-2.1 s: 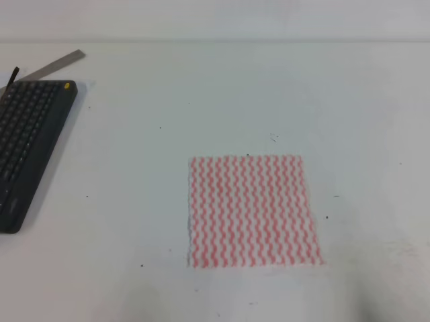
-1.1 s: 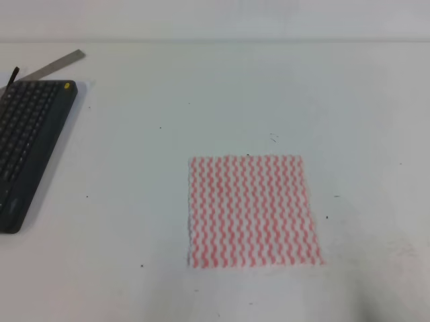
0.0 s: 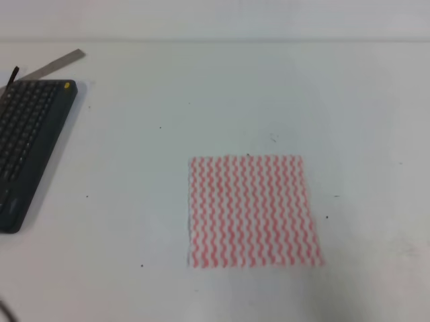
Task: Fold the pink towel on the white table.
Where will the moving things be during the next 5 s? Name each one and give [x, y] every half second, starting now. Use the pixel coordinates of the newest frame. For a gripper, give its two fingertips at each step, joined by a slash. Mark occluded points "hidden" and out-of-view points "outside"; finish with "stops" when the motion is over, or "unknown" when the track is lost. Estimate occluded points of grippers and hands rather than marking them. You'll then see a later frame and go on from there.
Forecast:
robot's left gripper: outside [36, 190]/[37, 190] [97, 175]/[98, 176] [123, 184]/[123, 184] [127, 190]/[127, 190] [128, 192]/[128, 192] [129, 193]/[129, 193] [129, 195]/[130, 195] stops
robot's right gripper: outside outside [412, 221]/[412, 221] [342, 229]/[342, 229] [329, 257]/[329, 257] [333, 261]/[343, 261] [314, 259]/[348, 267] [305, 264]/[339, 275] [301, 259]/[334, 272] [297, 254]/[329, 267] [301, 257]/[324, 266]

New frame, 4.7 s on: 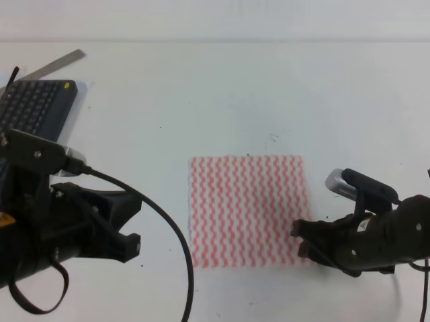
pink zigzag towel: [251, 211] [251, 211] [255, 218] [254, 218] [251, 215] [249, 209] [248, 203] stops
robot's left gripper: [131, 197]/[131, 197] [131, 198]/[131, 198] [132, 200]/[132, 200] [136, 210]/[137, 210] [133, 205]/[149, 228] [153, 201]/[177, 251] [178, 212]/[193, 264] [200, 234]/[209, 287] [193, 246]/[202, 296] [190, 243]/[198, 292] [195, 233]/[203, 282]
robot's right gripper: [297, 254]/[328, 266] [305, 259]/[321, 265] [314, 265]/[316, 266] [310, 251]/[310, 251] [299, 231]/[299, 231] [296, 215]/[296, 215] [296, 201]/[297, 202] [296, 197]/[297, 197] stops

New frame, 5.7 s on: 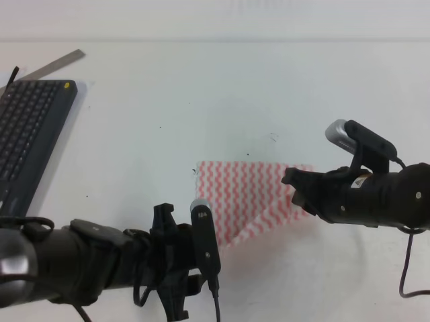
pink zigzag towel: [247, 202] [247, 202] [248, 201] [251, 198] [254, 195] [257, 192] [257, 192] [259, 190] stops
robot's left gripper: [196, 240]/[203, 285] [197, 251]/[200, 269] [201, 247]/[201, 250] [202, 220]/[202, 220] [203, 201]/[203, 202] [207, 188]/[207, 189] [207, 193]/[207, 194] [210, 183]/[210, 183] [208, 179]/[209, 179] [202, 180]/[202, 180] [202, 175]/[202, 175]
robot's right gripper: [296, 198]/[297, 199] [296, 199]/[297, 199] [296, 200]/[297, 200] [296, 197]/[297, 198] [300, 192]/[300, 192] [305, 187]/[306, 188] [306, 185]/[307, 185] [307, 181]/[307, 182] [307, 184]/[307, 184] [308, 182]/[308, 183] [308, 180]/[308, 180]

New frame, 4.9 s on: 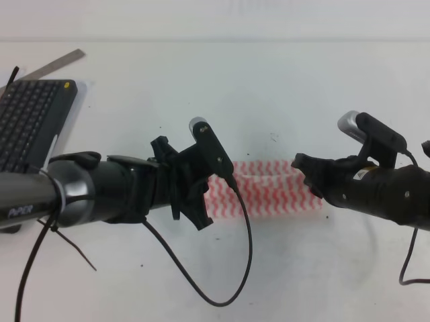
robot's left gripper: [201, 176]/[201, 176] [201, 175]/[201, 176] [200, 176]/[201, 176] [199, 174]/[199, 174] [202, 174]/[202, 174] [200, 169]/[204, 176] [190, 162]/[204, 182] [185, 144]/[201, 165] [204, 147]/[217, 162] [208, 170]/[219, 184] [205, 174]/[215, 187]
robot's right gripper: [308, 180]/[309, 181] [308, 178]/[308, 178] [308, 175]/[309, 175] [308, 176]/[309, 176] [309, 174]/[309, 174] [308, 180]/[309, 180] [309, 178]/[309, 178] [309, 176]/[310, 176] [310, 178]/[311, 178] [311, 175]/[311, 176] [307, 169]/[308, 169]

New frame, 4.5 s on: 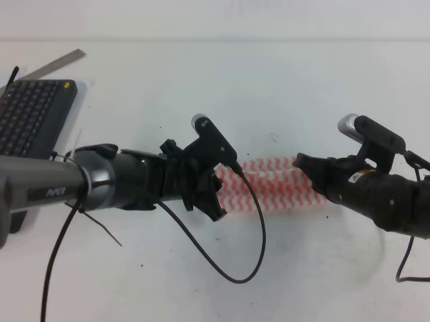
pink zigzag towel: [264, 186] [263, 185] [263, 184] [262, 183] [261, 183] [260, 183] [252, 182] [249, 181] stops
robot's left gripper: [208, 170]/[219, 184] [205, 174]/[215, 187] [201, 173]/[212, 186] [201, 173]/[212, 186] [201, 173]/[211, 187] [198, 173]/[209, 186] [194, 162]/[205, 176] [211, 151]/[222, 165] [232, 159]/[242, 169] [233, 169]/[243, 178] [226, 171]/[236, 179]
robot's right gripper: [311, 175]/[311, 176] [307, 169]/[308, 169] [301, 166]/[303, 167] [295, 153]/[313, 163] [294, 141]/[316, 152] [277, 157]/[284, 159] [274, 164]/[275, 164] [278, 161]/[278, 161] [304, 148]/[304, 148] stops

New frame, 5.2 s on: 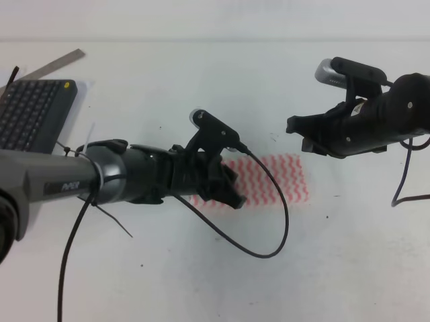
robot's left gripper: [224, 175]/[234, 183] [219, 182]/[229, 190] [217, 167]/[229, 175] [216, 167]/[228, 174] [204, 177]/[216, 184] [198, 183]/[210, 190] [198, 183]/[210, 190] [199, 183]/[211, 190] stops
robot's right gripper: [305, 146]/[306, 146] [306, 147]/[306, 147] [306, 153]/[307, 153] [303, 177]/[316, 179] [283, 177]/[318, 182] [278, 176]/[312, 180] [278, 186]/[312, 190] [274, 185]/[307, 188] [274, 183]/[307, 186] [274, 186]/[306, 189] [273, 182]/[305, 185]

